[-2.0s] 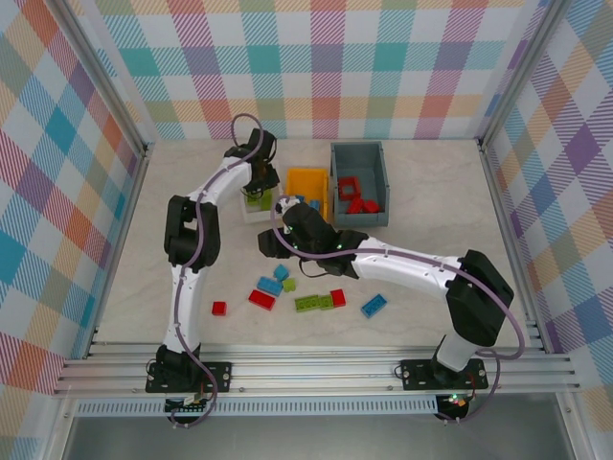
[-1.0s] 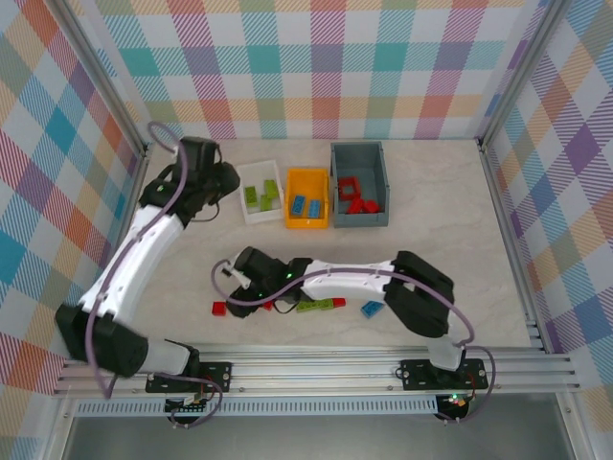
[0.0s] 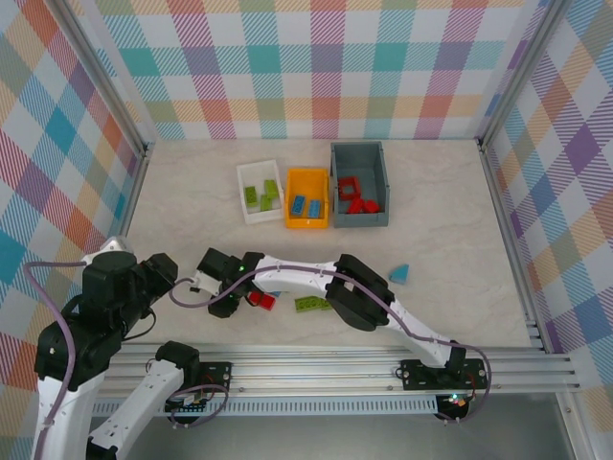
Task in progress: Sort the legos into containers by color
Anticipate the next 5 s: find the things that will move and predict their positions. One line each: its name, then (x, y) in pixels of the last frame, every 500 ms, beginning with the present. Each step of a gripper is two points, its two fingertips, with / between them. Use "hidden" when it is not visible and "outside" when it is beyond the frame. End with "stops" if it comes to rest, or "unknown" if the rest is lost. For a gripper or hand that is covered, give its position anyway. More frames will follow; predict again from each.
long blue brick: hidden (374, 306) (374, 306) (374, 306) (374, 306) (374, 306) hidden hidden (304, 195) hidden hidden
robot's left gripper: (159, 268)/(169, 259) (193, 255)/(202, 248) (310, 238)/(320, 235) (329, 241)/(340, 240) (345, 255)/(358, 255) (368, 298)/(387, 307) (370, 303)/(377, 307) (343, 264)/(352, 267) (302, 188)/(311, 187) (303, 191)/(311, 190) (298, 194)/(312, 193)
robot's right gripper: (216, 312)/(220, 300) (249, 272)/(255, 264) (345, 198)/(355, 198) (346, 201)/(361, 204) (366, 178)/(379, 180) (409, 221)/(435, 229) (416, 232)/(440, 240) (387, 232)/(406, 234) (322, 241)/(338, 235) (316, 235)/(333, 230) (316, 236)/(335, 230)

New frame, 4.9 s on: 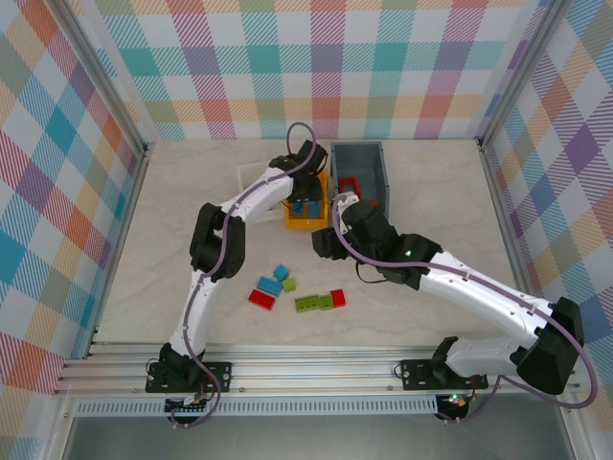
red block: (338, 298) (338, 298) (338, 298) (338, 298) (338, 299) (338, 299) hidden hidden hidden (363, 195) (369, 194)
small green square brick: (326, 302) (326, 302) (326, 302) (325, 299) (323, 292) (321, 286) hidden hidden hidden (321, 286) (321, 286)
robot's left gripper: (299, 195)/(312, 194) (285, 176)/(296, 174) (287, 259)/(297, 258) (269, 277)/(279, 276) (264, 277)/(274, 275) (267, 277)/(277, 275) (268, 277)/(278, 275) (272, 278)/(282, 276) (319, 263)/(329, 263) (337, 244)/(347, 243) (333, 249)/(343, 248)
robot's right gripper: (315, 236)/(334, 230) (319, 247)/(337, 240) (347, 299)/(367, 294) (338, 321)/(360, 314) (336, 313)/(355, 307) (326, 294)/(342, 291) (330, 297)/(344, 294) (337, 296)/(348, 294) (359, 207)/(369, 207) (359, 187)/(369, 187) (355, 186)/(372, 185)

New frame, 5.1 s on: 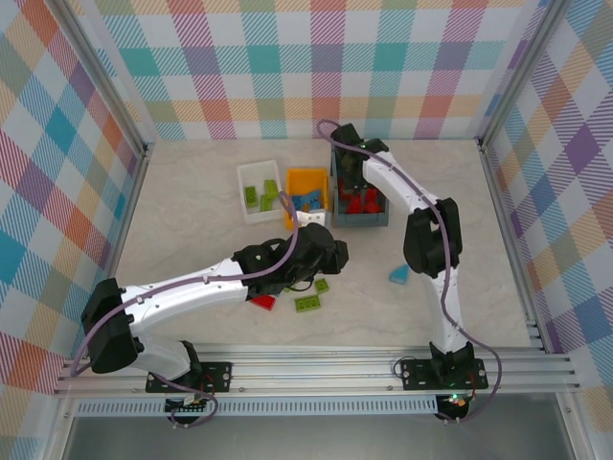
light blue wedge brick: (399, 274) hidden hidden hidden hidden hidden (298, 209) stops
robot's left gripper: (333, 248)/(343, 248) (367, 258)/(384, 260) (386, 268)/(409, 272) (391, 276)/(405, 279) (359, 259)/(372, 261) (293, 207)/(306, 205) (301, 202)/(313, 200) (298, 207)/(314, 205) (287, 192)/(299, 190) (227, 256)/(239, 251) (189, 278)/(200, 270)
robot's right gripper: (355, 181)/(371, 180) (395, 184)/(418, 186) (420, 227)/(449, 230) (424, 234)/(452, 237) (403, 238)/(427, 239) (331, 251)/(351, 245) (326, 244)/(347, 240) (326, 244)/(348, 240) (327, 245)/(347, 241) (316, 279)/(336, 272) (271, 304)/(289, 289)

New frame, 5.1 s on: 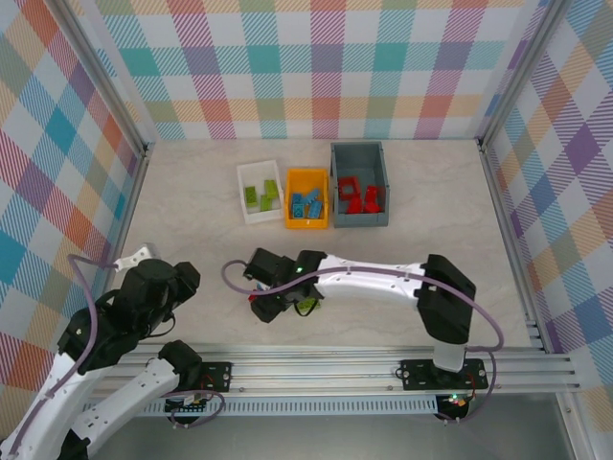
long red brick: (262, 299) (262, 299) (262, 299) hidden hidden hidden (359, 175) (359, 174) hidden hidden (359, 174)
robot's left gripper: (182, 276)/(193, 269) (174, 276)/(185, 268) (176, 276)/(187, 268) (182, 275)/(193, 268) (274, 239)/(286, 235) (329, 206)/(340, 204) (333, 205)/(344, 203) (316, 236)/(328, 234) (310, 277)/(330, 278) (313, 282)/(334, 281) (312, 286)/(329, 285)
robot's right gripper: (262, 310)/(278, 295) (264, 325)/(282, 309) (256, 310)/(271, 296) (264, 308)/(272, 300) (322, 221)/(333, 219) (355, 169)/(365, 168) (353, 170)/(370, 168) (343, 149)/(359, 147) (354, 215)/(376, 211) (368, 253)/(388, 247) (367, 255)/(386, 249)

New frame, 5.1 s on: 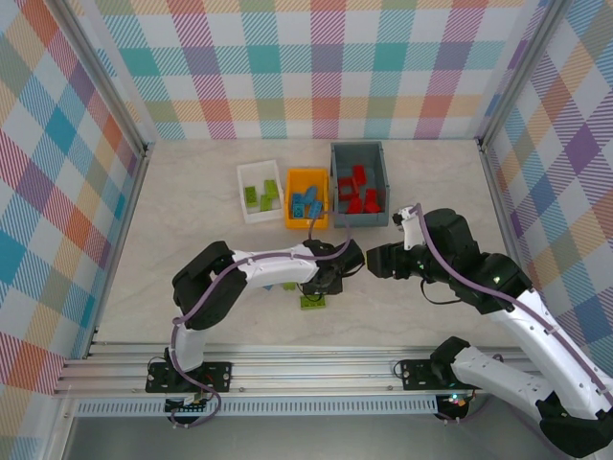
long blue brick: (262, 279) (262, 279) (262, 279) (262, 279) hidden hidden (264, 278) (269, 277) hidden (300, 195) (297, 197)
robot's left gripper: (314, 286)/(328, 286) (305, 261)/(313, 260) (259, 183)/(266, 180) (255, 180)/(264, 178) (252, 179)/(264, 176) (201, 219)/(214, 211) (186, 281)/(197, 271) (201, 284)/(210, 274) (251, 260)/(261, 254) (287, 233)/(300, 230) (290, 236)/(304, 234)
robot's right gripper: (367, 255)/(386, 249) (353, 261)/(370, 255) (293, 258)/(308, 249) (289, 251)/(305, 243) (285, 262)/(302, 252) (253, 281)/(269, 265) (259, 284)/(270, 270) (260, 274)/(267, 266) (292, 190)/(302, 187) (296, 187)/(308, 187) (296, 184)/(310, 184)

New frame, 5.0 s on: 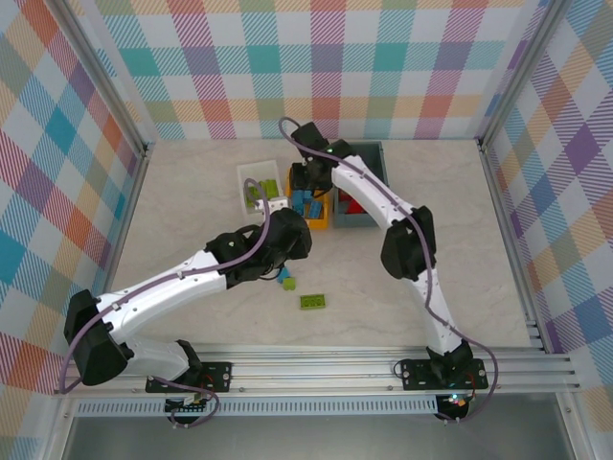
long green brick: (312, 302) (312, 302) (312, 302) hidden hidden hidden hidden hidden (261, 193) stops
robot's left gripper: (290, 236)/(304, 235) (306, 277)/(322, 287) (310, 289)/(320, 306) (309, 296)/(316, 309) (307, 276)/(314, 283) (257, 206)/(266, 207) (254, 196)/(263, 197) (250, 194)/(264, 195) (219, 187)/(233, 183) (200, 253)/(211, 247) (203, 276)/(214, 271)
robot's right gripper: (296, 184)/(310, 183) (345, 224)/(363, 222) (370, 273)/(389, 270) (369, 276)/(389, 273) (364, 274)/(382, 272) (311, 255)/(327, 249) (300, 248)/(316, 241) (297, 251)/(313, 245) (280, 278)/(300, 268) (273, 282)/(293, 270) (275, 280)/(289, 272)

